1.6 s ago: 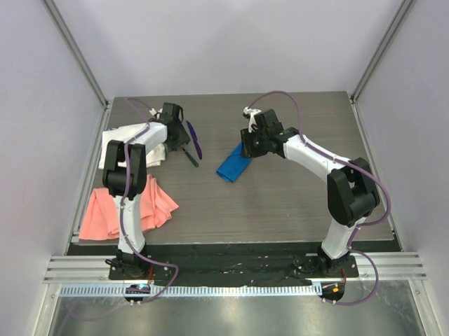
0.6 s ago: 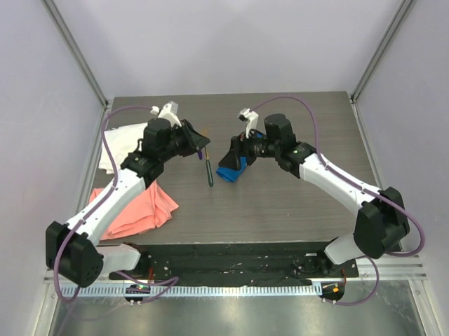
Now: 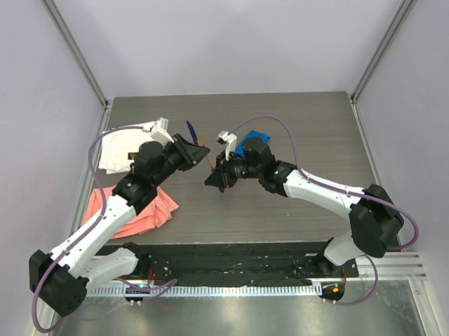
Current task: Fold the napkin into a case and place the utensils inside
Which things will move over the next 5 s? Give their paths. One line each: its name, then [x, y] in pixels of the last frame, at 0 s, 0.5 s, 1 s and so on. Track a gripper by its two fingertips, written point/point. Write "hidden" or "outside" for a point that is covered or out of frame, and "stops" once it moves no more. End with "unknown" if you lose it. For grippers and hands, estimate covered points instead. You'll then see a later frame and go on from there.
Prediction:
gold fork with green handle: [211, 167] [221, 180] [231, 194] [234, 194] [236, 193] [233, 187] [223, 175] [226, 164] [230, 166] stops
robot's left gripper: [205, 150]/[207, 148] [177, 169]/[194, 166] [197, 184]/[210, 178] [205, 205]/[216, 198] [211, 207]/[217, 203] [214, 206]/[214, 206] [207, 191]/[207, 191] [217, 176]/[217, 176] [220, 178]/[220, 178] stops
robot's right gripper: [205, 182]/[206, 181] [227, 172]/[228, 170] [240, 177]/[240, 174] [251, 171]/[250, 169] [244, 175]/[244, 173] [243, 178]/[241, 174] [258, 159]/[278, 142] [262, 133]/[264, 133] [257, 140]/[257, 140] stops

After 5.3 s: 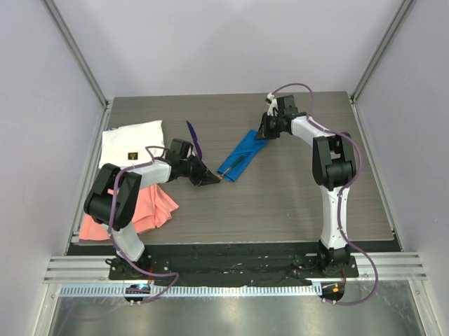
gold fork with green handle: [229, 169] [229, 166] [231, 162] [233, 158] [236, 153] [239, 150] stops
robot's left gripper: [218, 180]/[218, 180] [217, 179]/[217, 179] [218, 177]/[218, 177] [220, 172]/[220, 172] [222, 167]/[222, 167] [225, 162]/[225, 162] [224, 157]/[225, 157] [226, 154]/[227, 154] [216, 156]/[225, 150] [188, 131]/[197, 127] [185, 141]/[197, 138]
robot's right gripper: [256, 138]/[256, 138] [258, 136]/[258, 136] [258, 138]/[258, 138] [258, 138]/[258, 138] [259, 138]/[259, 138] [259, 137]/[259, 137] [258, 138]/[258, 138] [259, 137]/[259, 137] [258, 138]/[258, 138] [256, 137]/[259, 138] [250, 123]/[262, 123]

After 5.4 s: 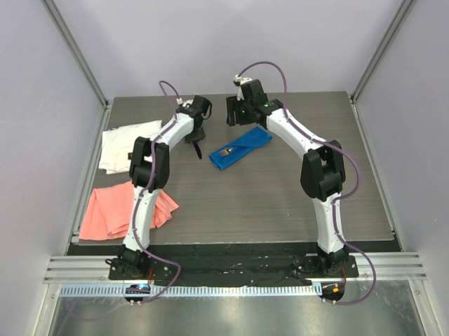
purple knife: [194, 139] [194, 141] [197, 142] [198, 142] [199, 143] [199, 143] [199, 142] [200, 143] [203, 144] stops
robot's left gripper: [189, 142]/[197, 140] [192, 141]/[193, 141] [192, 146]/[192, 146] [190, 150]/[198, 147] [194, 143]/[203, 142] [198, 144]/[202, 145] [199, 145]/[199, 145] [198, 144]/[199, 144] [197, 148]/[198, 147] [195, 151]/[205, 151] [200, 151]/[204, 151]
robot's right gripper: [229, 121]/[243, 119] [233, 128]/[247, 126] [208, 134]/[216, 133] [218, 137]/[225, 137] [228, 124]/[234, 125] [225, 127]/[232, 127] [210, 140]/[216, 141] [206, 134]/[211, 137] [202, 134]/[207, 136] [212, 123]/[227, 129] [217, 121]/[234, 126]

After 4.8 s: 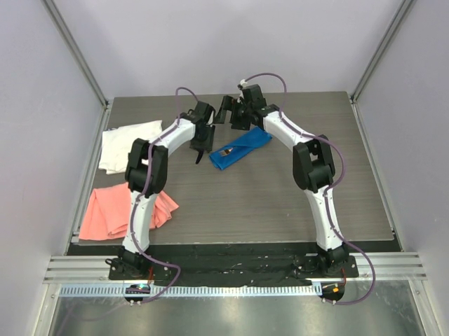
purple knife: [205, 144] [202, 150] [202, 154] [204, 155] [202, 155] [198, 162] [226, 201] [243, 239] [242, 239] [236, 226] [229, 213]
robot's left gripper: [200, 150]/[208, 151] [201, 156]/[201, 156] [201, 162]/[201, 162] [204, 164]/[205, 163] [204, 163]/[205, 163] [188, 166]/[200, 164] [191, 171]/[202, 173] [210, 210]/[213, 211] [217, 224]/[219, 225] [216, 227]/[218, 228] [215, 230]/[215, 230]
robot's right gripper: [214, 123]/[231, 127] [220, 121]/[238, 126] [198, 141]/[212, 145] [196, 146]/[205, 150] [201, 151]/[201, 151] [194, 155]/[194, 155] [220, 195]/[220, 195] [235, 235]/[235, 235] stops

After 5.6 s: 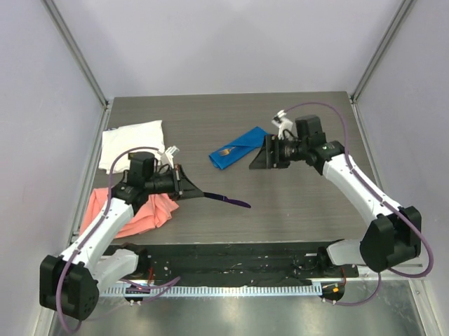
purple knife: [222, 199] [223, 160] [222, 141] [221, 144] [223, 149] [224, 153] [223, 156] [223, 156] [223, 154] [225, 155] [227, 155]
robot's left gripper: [203, 194]/[203, 194] [204, 158]/[204, 158] [204, 146]/[204, 146] [206, 150]/[206, 150] [209, 154]/[209, 154] [209, 158]/[209, 158] [208, 162]/[208, 162] [208, 161]/[208, 161] [210, 160]/[210, 160] [215, 161]/[215, 161] [218, 160]/[218, 160]
robot's right gripper: [250, 167]/[260, 166] [267, 133]/[269, 134] [264, 130]/[264, 130] [263, 133]/[263, 133] [263, 134]/[263, 134] [262, 137]/[262, 137] stops

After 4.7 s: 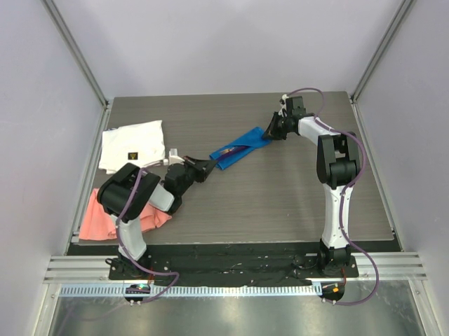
blue folded napkin: [240, 148] [240, 147] [242, 143] [243, 140] stops
gold fork with green handle: [239, 146] [239, 146] [240, 142] [240, 139] stops
purple knife: [226, 155] [228, 155] [230, 153] [231, 151] [232, 149] [232, 147] [233, 146] [234, 145] [236, 144] stops
robot's left gripper: [216, 160]/[216, 160] [219, 160]/[219, 160] [222, 159]/[222, 159] [220, 155]/[220, 155] [222, 151]/[222, 151] [222, 149]/[222, 149] [222, 150]/[222, 150] [224, 147]/[224, 147] [225, 147]/[225, 147] [227, 146]/[227, 146] [227, 150]/[228, 147]
robot's right gripper: [263, 138]/[263, 138] [263, 138]/[263, 138] [264, 137]/[264, 137] [263, 136]/[263, 136] [263, 127]/[263, 127] [270, 125]/[270, 125] stops

